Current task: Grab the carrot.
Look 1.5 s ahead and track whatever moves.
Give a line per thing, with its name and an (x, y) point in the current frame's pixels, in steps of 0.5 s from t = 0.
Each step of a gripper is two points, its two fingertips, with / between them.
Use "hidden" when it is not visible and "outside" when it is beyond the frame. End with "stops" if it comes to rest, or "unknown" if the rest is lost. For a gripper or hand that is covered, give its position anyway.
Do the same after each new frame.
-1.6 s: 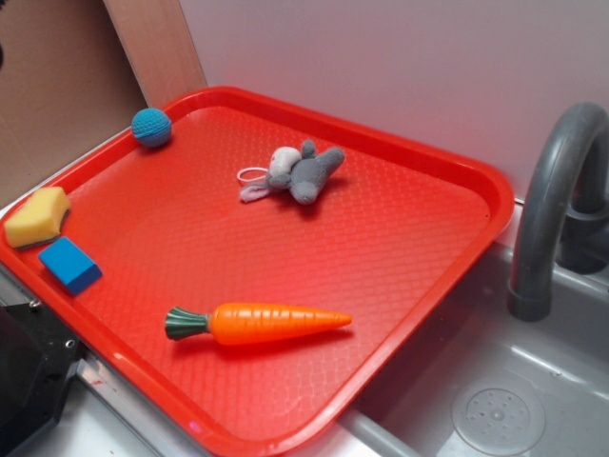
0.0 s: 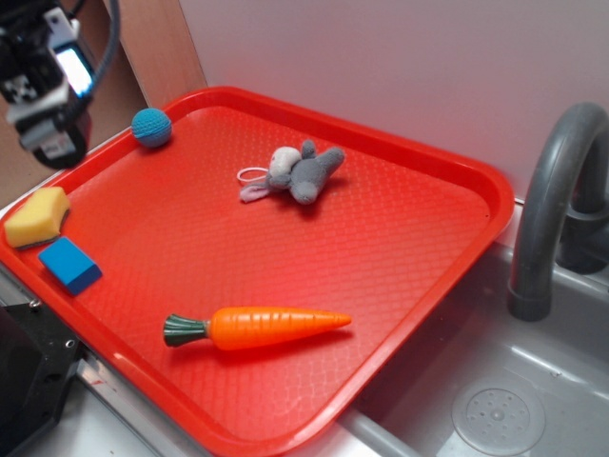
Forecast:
robot's right gripper: (90, 90)/(86, 137) (172, 220)/(167, 288) (226, 274)/(234, 346) (247, 307)/(252, 359)

